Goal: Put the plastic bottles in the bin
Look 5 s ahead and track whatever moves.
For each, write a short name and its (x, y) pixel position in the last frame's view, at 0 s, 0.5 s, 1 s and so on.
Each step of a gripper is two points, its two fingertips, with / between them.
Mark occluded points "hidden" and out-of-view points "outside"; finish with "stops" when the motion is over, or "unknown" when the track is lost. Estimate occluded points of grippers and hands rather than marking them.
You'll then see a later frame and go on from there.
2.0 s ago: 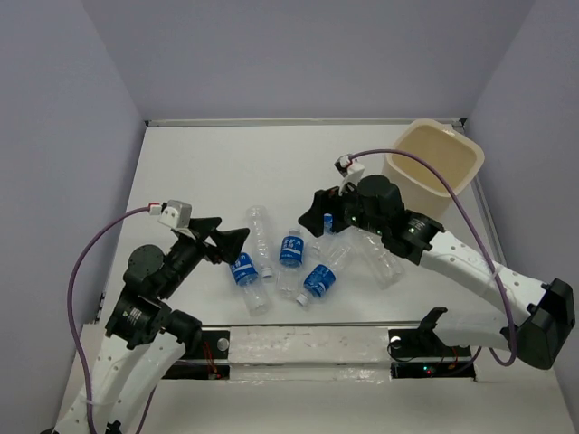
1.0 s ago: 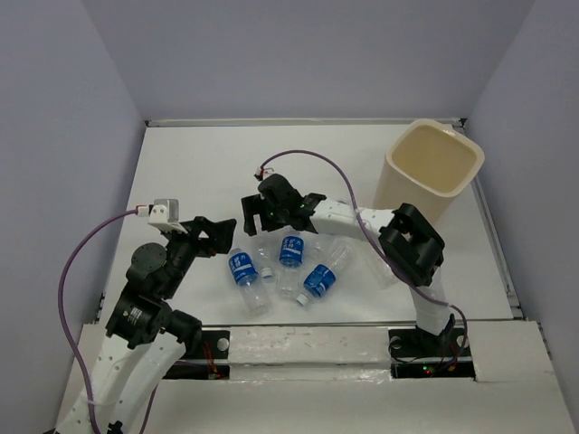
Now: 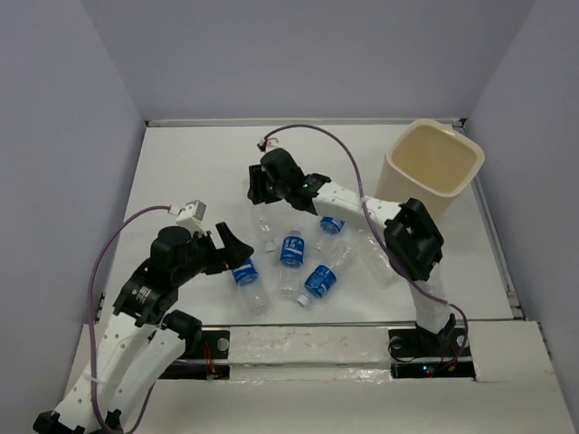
clear unlabeled bottle: (262, 216) (385, 106) (417, 132) hidden hidden hidden hidden hidden hidden hidden hidden
blue-label bottle: (248, 281) (248, 281) (248, 281) (248, 281) (248, 267) (284, 190) (356, 118) (415, 106) (431, 160) (428, 179) (428, 180)
robot's left gripper: (227, 253)/(253, 249) (226, 275)/(254, 267) (230, 275)/(258, 265) (232, 273)/(257, 263) (237, 266)/(251, 260) (259, 167)/(273, 161) (344, 108)/(360, 105) (411, 88)/(426, 85) (409, 119)/(441, 127) (294, 184)/(326, 189) (277, 245)/(307, 248)
robot's right gripper: (250, 191)/(264, 188) (383, 77)/(403, 78) (435, 103)/(454, 106) (422, 119)/(458, 128) (399, 159)/(427, 165) (388, 208)/(409, 205) (383, 242)/(397, 239) (380, 251)/(392, 248) (377, 253)/(390, 250) (374, 251)/(388, 248) (366, 251)/(380, 252)

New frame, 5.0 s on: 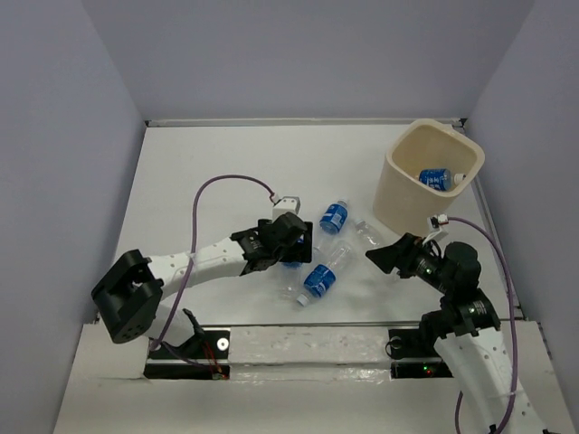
blue-label bottle: (326, 272) (326, 272) (326, 272) (326, 272) (327, 272) (336, 274) (338, 254) (366, 151) (454, 120) hidden hidden
blue-label bottle: (290, 262) (288, 263) (277, 268) (272, 258) (260, 245) (254, 242) (253, 242) (252, 242) (253, 241) (277, 215) (341, 133)
blue-label bottle: (328, 228) (328, 228) (328, 228) (328, 228) (327, 226) (319, 219) (316, 211) stops
robot's left gripper: (277, 247)/(307, 250) (274, 243)/(300, 245) (265, 250)/(288, 250) (264, 235)/(287, 236) (253, 221)/(276, 224) (246, 218)/(270, 222) (246, 218)/(269, 222) (246, 218)/(269, 222) (248, 216)/(270, 221) (274, 190)/(296, 195) (333, 105)/(358, 106)
robot's right gripper: (365, 251)/(380, 253) (346, 261)/(362, 262) (336, 260)/(359, 264) (327, 250)/(351, 257) (331, 248)/(349, 257) (342, 246)/(352, 252) (345, 233)/(357, 236) (380, 122)/(397, 125) (468, 92)/(487, 100) (427, 130)/(461, 142) (393, 219)/(393, 219)

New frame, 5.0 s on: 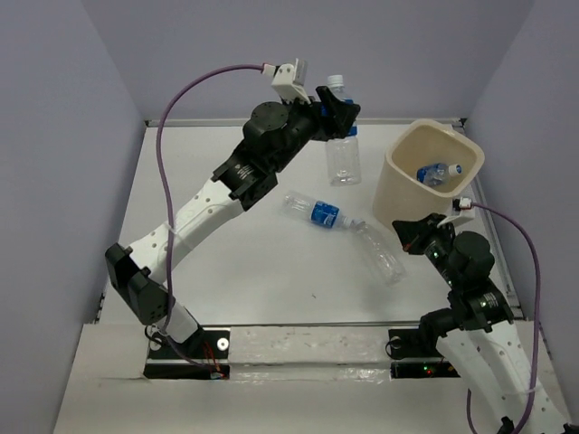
blue-label bottle: (341, 132) (414, 114) (422, 143) (413, 161) stops
clear unlabeled bottle: (379, 253) (379, 253) (379, 253) (379, 253) (379, 253) (379, 253) (377, 254) (366, 256) (359, 255) (354, 259) (342, 200)
robot's left gripper: (333, 105)/(358, 106) (401, 86)/(429, 86) (417, 117)/(450, 125) (341, 114)/(381, 123) (271, 225)/(301, 221) (268, 233)/(292, 223) (269, 228)/(291, 217) (278, 226)/(299, 213) (286, 219)/(307, 206) (284, 213)/(305, 199) (285, 203)/(305, 188)
robot's right gripper: (393, 219)/(393, 219) (382, 246)/(382, 246) (380, 249)/(380, 249) (374, 250)/(377, 250) (356, 251)/(378, 253) (342, 245)/(371, 241) (351, 235)/(379, 228) (354, 243)/(378, 236) (347, 243)/(362, 239) (336, 251)/(352, 245) (322, 196)/(339, 190)

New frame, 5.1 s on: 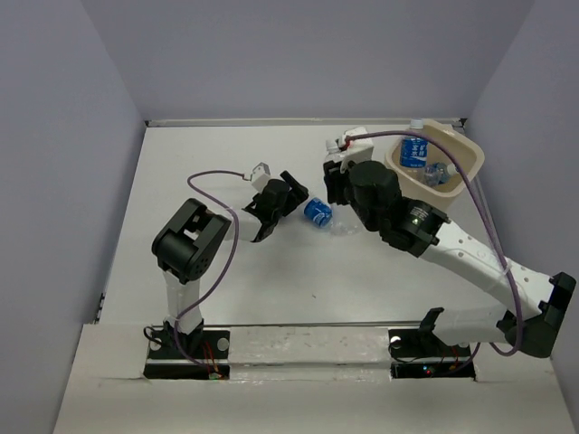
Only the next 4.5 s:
blue-label bottle: (310, 206) (308, 205) (305, 201) (312, 193) (338, 170) (396, 131) (440, 140) (437, 178) stops
clear unlabeled bottle: (340, 188) (447, 129) (454, 138) (438, 150) (419, 171) (417, 171) (415, 174) (412, 179) stops
robot's left gripper: (285, 203)/(305, 189) (288, 197)/(303, 186) (286, 196)/(301, 186) (284, 175)/(298, 166) (310, 151)/(328, 147) (376, 99)/(400, 99) (424, 112)/(448, 117) (431, 117)/(466, 132) (326, 114)/(363, 123) (241, 210)/(268, 213)
robot's right gripper: (328, 175)/(347, 169) (466, 104)/(486, 114) (448, 122)/(466, 129) (443, 100)/(478, 114) (428, 152)/(430, 152) (455, 182)/(455, 182) (459, 193)/(459, 193) (455, 197)/(455, 197) (448, 206)/(456, 205) (414, 230)/(440, 223)

